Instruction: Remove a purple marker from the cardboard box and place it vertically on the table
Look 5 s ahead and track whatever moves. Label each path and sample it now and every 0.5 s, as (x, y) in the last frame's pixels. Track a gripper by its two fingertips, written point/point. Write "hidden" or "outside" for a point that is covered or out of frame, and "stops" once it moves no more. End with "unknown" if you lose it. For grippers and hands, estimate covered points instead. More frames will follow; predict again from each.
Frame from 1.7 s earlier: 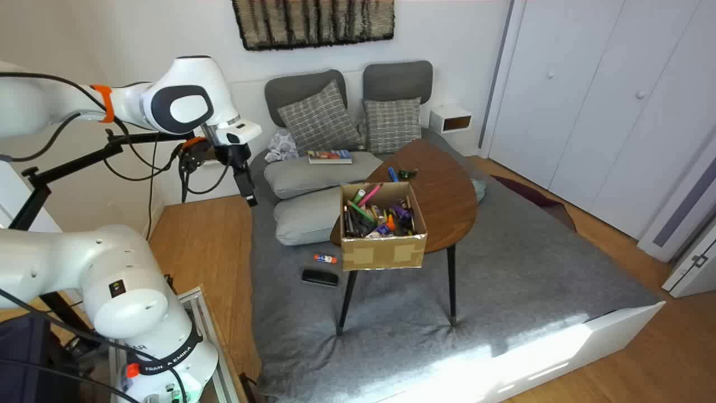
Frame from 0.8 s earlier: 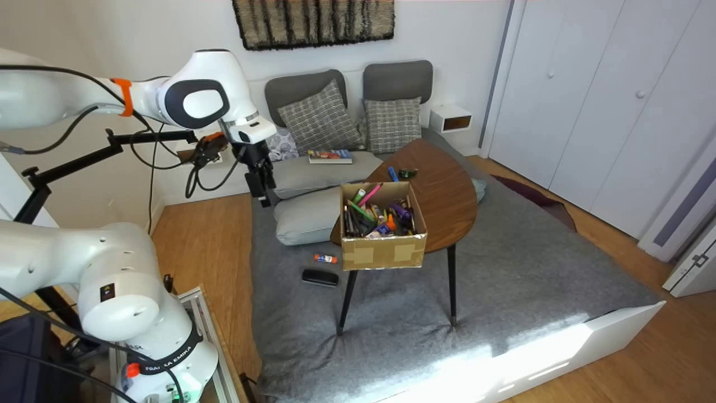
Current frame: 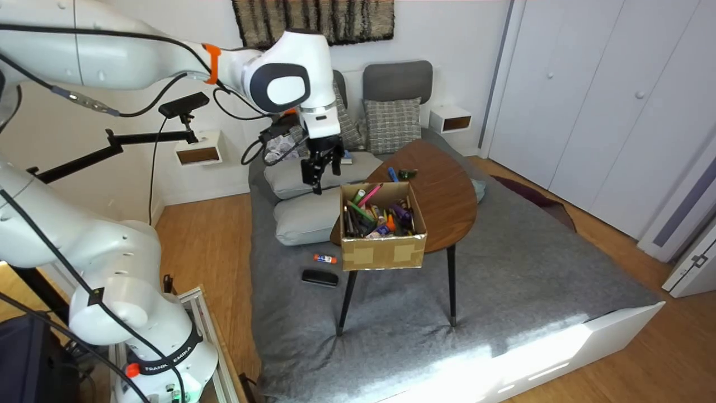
gripper: (320, 193)/(338, 176) (335, 183)/(359, 164) (337, 186)/(362, 168) (359, 206)/(388, 188) (375, 219)/(398, 208) (380, 214)/(401, 204) (387, 212)/(405, 204) (390, 211)/(403, 205) (392, 213)/(406, 208) stops

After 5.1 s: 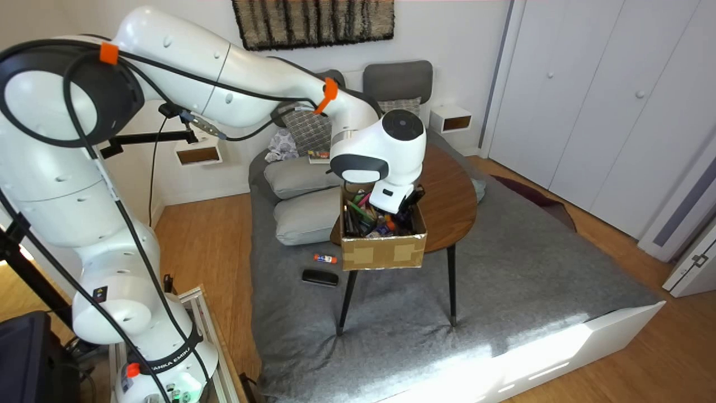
purple marker: (397, 215) (396, 207) (388, 174) (386, 157) (380, 154) (378, 151) (380, 146) (380, 142) (385, 148) (384, 155) (383, 162)
gripper: (393, 216)/(402, 213) (393, 210)/(398, 208) (384, 175)/(389, 171) (388, 155)/(392, 151) (386, 156)/(389, 153) (378, 152)/(379, 149) (382, 140)/(381, 138) (382, 140)/(380, 138) (387, 146)/(385, 144) (384, 154)/(382, 152) (382, 160)/(381, 157)

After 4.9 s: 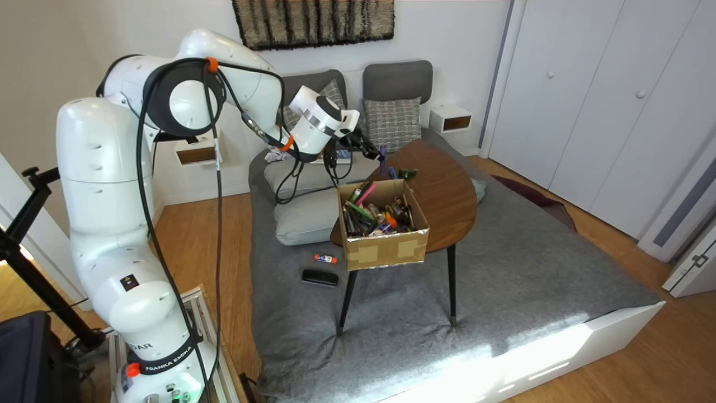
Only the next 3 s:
gripper: (383, 159)/(381, 156) (382, 162)/(380, 160) (382, 166)/(378, 157) (375, 167)/(370, 155) (362, 144)/(357, 135) (340, 118)/(329, 109) (341, 112)/(324, 105)

